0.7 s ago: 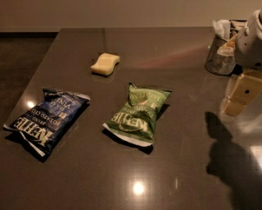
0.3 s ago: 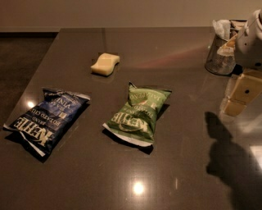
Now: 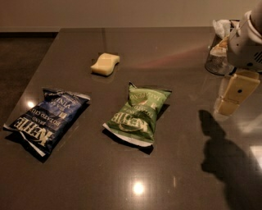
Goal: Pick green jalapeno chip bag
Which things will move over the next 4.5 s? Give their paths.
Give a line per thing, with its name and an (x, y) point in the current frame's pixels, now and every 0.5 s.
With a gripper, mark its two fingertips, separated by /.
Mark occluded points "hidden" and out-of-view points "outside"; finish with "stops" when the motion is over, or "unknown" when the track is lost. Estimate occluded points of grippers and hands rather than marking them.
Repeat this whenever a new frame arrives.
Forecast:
green jalapeno chip bag: (138, 115) (138, 115) (138, 115) (138, 115) (138, 115) (138, 114) (139, 113) (143, 107) (151, 89) (156, 75)
robot gripper: (220, 119)/(212, 53) (204, 117)/(191, 55) (187, 116)/(167, 60) (173, 118)/(154, 70) (163, 118)/(148, 80) (156, 116)/(147, 90) (149, 114)/(146, 100) (152, 107)/(150, 97) (160, 88)/(157, 79) (165, 75)/(162, 66)

